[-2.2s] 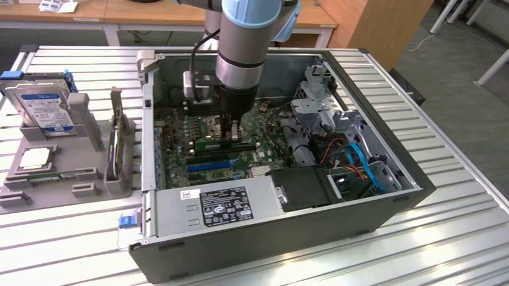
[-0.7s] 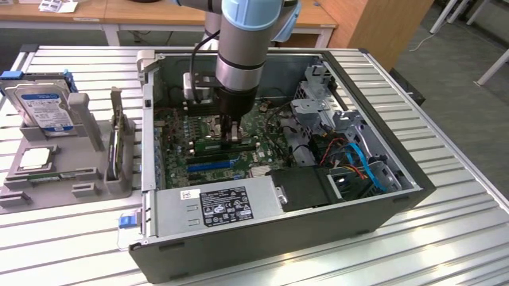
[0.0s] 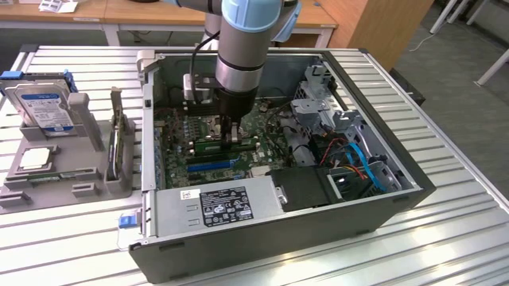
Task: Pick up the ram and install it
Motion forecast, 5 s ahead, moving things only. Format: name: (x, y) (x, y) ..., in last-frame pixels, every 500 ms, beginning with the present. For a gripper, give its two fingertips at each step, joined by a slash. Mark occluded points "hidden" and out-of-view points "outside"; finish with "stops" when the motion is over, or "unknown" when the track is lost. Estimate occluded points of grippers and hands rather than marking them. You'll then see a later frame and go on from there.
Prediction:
gripper: (224, 146)/(224, 148) (224, 146)/(224, 148) (224, 141)/(225, 146) (225, 134)/(226, 139) (226, 128)/(226, 133) (226, 130)/(226, 130) (226, 130)/(226, 130) (226, 130)/(226, 130) (226, 130)/(226, 130) (233, 129)/(233, 130) (240, 129)/(241, 129)

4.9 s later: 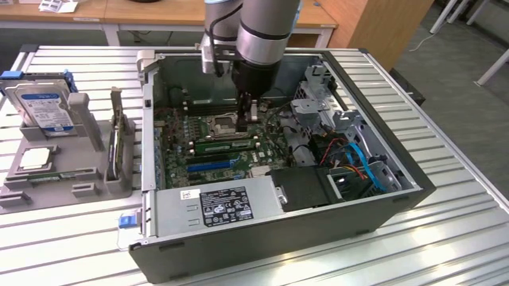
gripper: (240, 129)/(240, 129) (245, 129)/(245, 129) (250, 129)/(250, 129) (257, 129)/(257, 129) (257, 129)/(258, 130) (257, 132)/(257, 132) (255, 135)/(255, 136) (251, 139)/(251, 139) stops

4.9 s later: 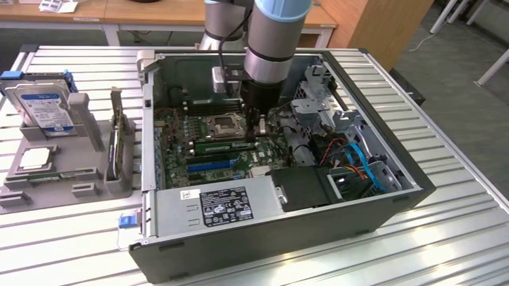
gripper: (249, 140)/(249, 140) (241, 138)/(241, 138) (231, 139)/(231, 139) (221, 140)/(221, 140) (210, 141)/(210, 141) (205, 142)/(205, 142) (204, 145)/(204, 145) (203, 146)/(203, 146) (205, 140)/(205, 140) (216, 138)/(216, 139) (226, 138)/(226, 138)

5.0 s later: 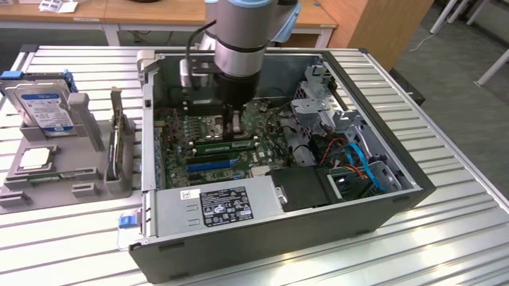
gripper: (226, 138)/(226, 138) (237, 137)/(237, 137) (243, 127)/(243, 128) (247, 119)/(247, 120) (250, 111)/(250, 111) (253, 102)/(253, 102) (255, 96)/(255, 96) stops

